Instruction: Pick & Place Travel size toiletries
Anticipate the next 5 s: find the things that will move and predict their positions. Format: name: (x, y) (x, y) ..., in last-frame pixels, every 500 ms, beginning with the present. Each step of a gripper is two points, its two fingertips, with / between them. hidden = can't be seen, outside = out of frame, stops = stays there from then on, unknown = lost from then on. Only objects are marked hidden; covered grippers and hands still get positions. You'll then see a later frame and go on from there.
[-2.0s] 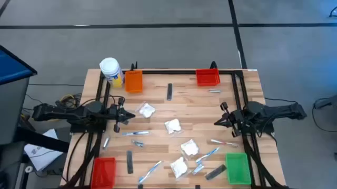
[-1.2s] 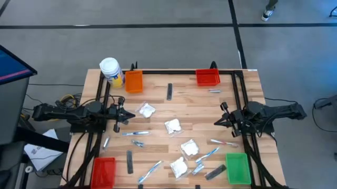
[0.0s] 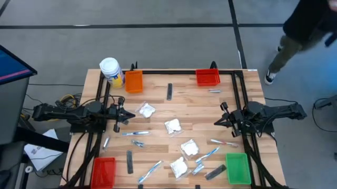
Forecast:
robot's left gripper: (136, 116)/(135, 116) (136, 116)/(135, 116) (136, 116)/(135, 116) (136, 116)/(135, 116) (132, 111)/(132, 111) (106, 98)/(106, 98) (102, 97)/(102, 97) (103, 100)/(103, 100) (117, 100)/(117, 101) stops
robot's right gripper: (214, 124)/(214, 124) (214, 124)/(214, 124) (214, 124)/(214, 124) (214, 124)/(214, 124) (214, 124)/(214, 124) (226, 116)/(226, 116) (248, 108)/(248, 108) (252, 105)/(252, 105) (249, 89)/(249, 89) (233, 79)/(233, 79) (229, 73)/(229, 73)

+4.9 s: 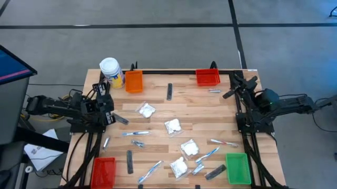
robot's left gripper: (115, 101)/(115, 102) (119, 97)/(120, 97) (129, 95)/(129, 96) (129, 95)/(129, 96) (129, 95)/(129, 96) (129, 95)/(129, 96) (130, 96)/(130, 96) (134, 94)/(134, 95) (149, 94)/(149, 94) (160, 91)/(160, 91) (160, 88)/(160, 89)
robot's right gripper: (229, 73)/(229, 73) (229, 73)/(229, 73) (233, 72)/(233, 72) (235, 74)/(235, 74) (228, 78)/(228, 78) (219, 83)/(219, 83) (210, 88)/(210, 88) (197, 87)/(197, 87) (192, 85)/(192, 85) (195, 86)/(195, 86) (209, 82)/(209, 82)

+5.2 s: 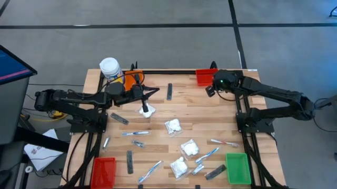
robot's left gripper: (160, 88)/(160, 89) (160, 88)/(160, 89) (160, 88)/(160, 89) (160, 88)/(160, 89) (160, 88)/(160, 89) (160, 88)/(160, 89) (160, 88)/(160, 89) (160, 88)/(160, 89) (160, 88)/(160, 89) (160, 88)/(160, 89) (153, 78)/(153, 78)
robot's right gripper: (213, 81)/(213, 81) (219, 90)/(219, 90) (218, 92)/(218, 92) (217, 90)/(217, 90) (215, 88)/(215, 88) (215, 88)/(215, 88) (215, 88)/(215, 88) (213, 92)/(213, 92) (200, 101)/(200, 101) (204, 97)/(204, 97) (205, 109)/(206, 109)

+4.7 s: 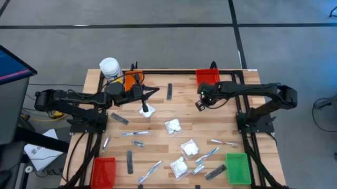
small wrapped toothpaste tube: hidden hidden hidden (207, 104) (206, 104) (207, 107) (210, 111) (210, 111) (210, 111) (210, 111) (213, 115)
robot's left gripper: (160, 88)/(160, 89) (140, 68)/(140, 68) (119, 65)/(120, 66) (121, 69)/(122, 70) (122, 70)/(122, 70) stops
robot's right gripper: (204, 103)/(204, 103) (210, 111)/(213, 110) (204, 108)/(212, 108) (204, 105)/(211, 106) (203, 105)/(208, 105) (211, 114)/(215, 113) (204, 110)/(208, 109) (207, 109)/(215, 107) (208, 111)/(214, 110) (209, 111)/(211, 110) (212, 114)/(214, 113)

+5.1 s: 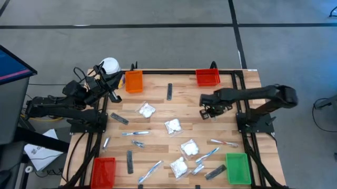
small wrapped toothpaste tube: (213, 115) hidden hidden (240, 169) stops
robot's left gripper: (123, 71)/(123, 71) (123, 71)/(124, 72) (128, 75)/(128, 76) (131, 82)/(132, 82) (137, 114)/(137, 114) (141, 119)/(141, 119) stops
robot's right gripper: (212, 117)/(214, 116) (228, 148)/(229, 148) (234, 168)/(236, 167) (237, 167)/(239, 167) (239, 165)/(241, 164) (240, 164)/(242, 164) (240, 164)/(242, 163) (240, 164)/(242, 164) (238, 165)/(242, 164) (236, 167)/(243, 165) (228, 167)/(236, 164)

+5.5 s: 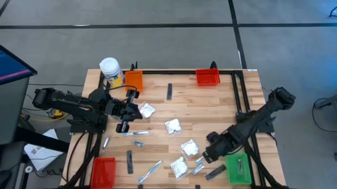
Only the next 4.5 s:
robot's left gripper: (143, 117)/(143, 118) (139, 116)/(139, 116) (125, 114)/(125, 114) (124, 114)/(124, 114) (133, 105)/(133, 106) (153, 95)/(153, 96) (164, 101)/(164, 101) (157, 93)/(157, 93) (148, 92)/(148, 92) (142, 98)/(143, 99)
robot's right gripper: (210, 157)/(217, 154) (191, 144)/(196, 139) (171, 121)/(173, 114) (164, 102)/(165, 94) (174, 98)/(175, 90) (191, 94)/(191, 86) stops

